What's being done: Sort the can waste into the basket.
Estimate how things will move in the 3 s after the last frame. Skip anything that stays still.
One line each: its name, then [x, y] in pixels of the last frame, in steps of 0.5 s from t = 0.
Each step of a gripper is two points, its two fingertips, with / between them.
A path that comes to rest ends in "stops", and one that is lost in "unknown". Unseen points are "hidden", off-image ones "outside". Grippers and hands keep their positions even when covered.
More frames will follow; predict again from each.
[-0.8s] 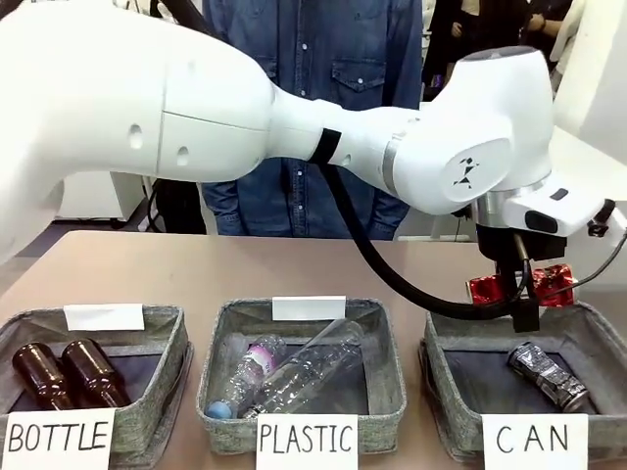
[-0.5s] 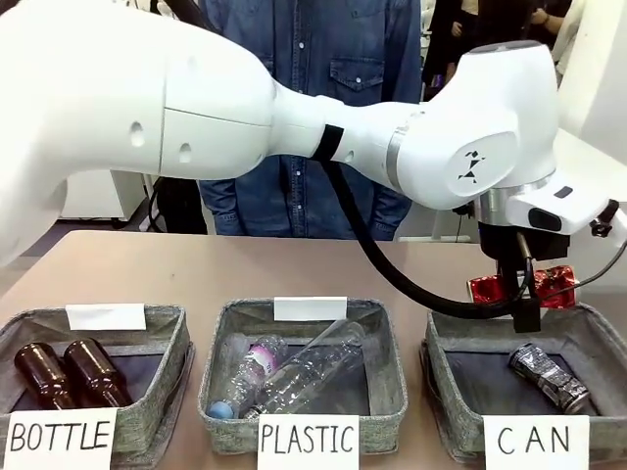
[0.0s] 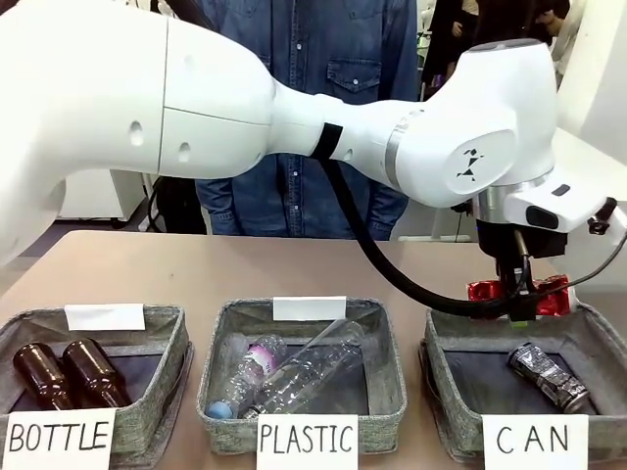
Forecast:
crushed red can: [518, 298] [534, 385] stops
robot's left gripper: [524, 325]/[517, 303] [526, 329]/[514, 292] [493, 310]/[481, 271] [371, 225]/[343, 224] [190, 185]/[171, 229] [96, 223]/[88, 272] [111, 233]/[99, 279]
robot's right gripper: outside outside outside outside [570, 260]/[586, 207] [452, 213]/[452, 142] [460, 243]/[458, 176]

